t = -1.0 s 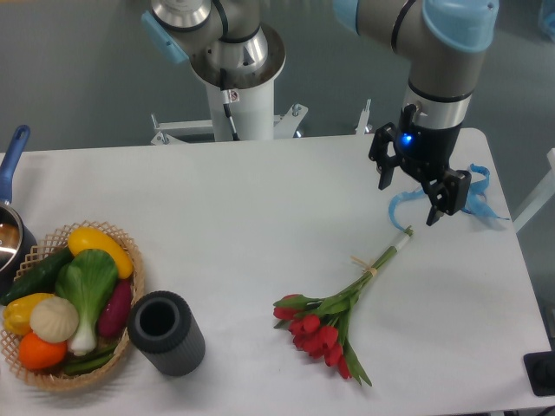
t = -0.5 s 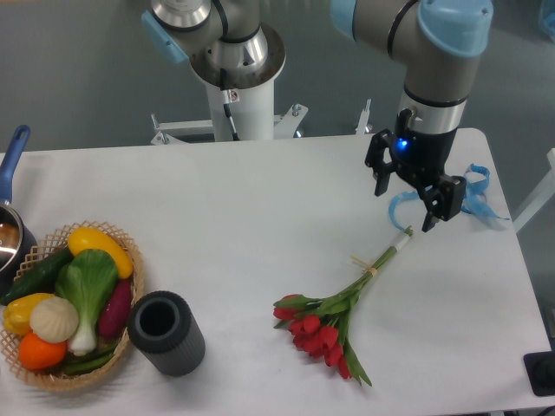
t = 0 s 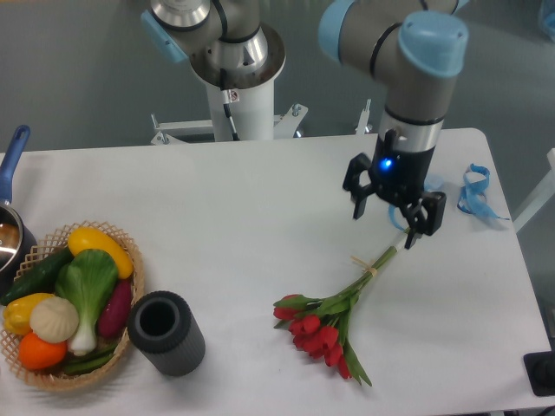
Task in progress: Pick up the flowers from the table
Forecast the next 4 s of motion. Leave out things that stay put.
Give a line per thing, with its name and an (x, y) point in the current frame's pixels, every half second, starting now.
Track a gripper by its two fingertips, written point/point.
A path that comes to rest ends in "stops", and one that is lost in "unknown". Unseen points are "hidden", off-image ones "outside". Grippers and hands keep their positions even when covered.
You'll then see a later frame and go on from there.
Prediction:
bouquet of red tulips: (336, 310) (336, 310) (336, 310) (336, 310) (336, 310) (334, 309) (335, 311) (312, 303) (315, 293)
gripper: (404, 243)/(357, 216) (376, 278)/(332, 251) (367, 296)/(326, 268) (356, 304)/(318, 276) (362, 314)/(324, 286) (349, 309)/(332, 296) (355, 309)/(344, 302) (319, 299)/(304, 292) (333, 289)/(316, 282)

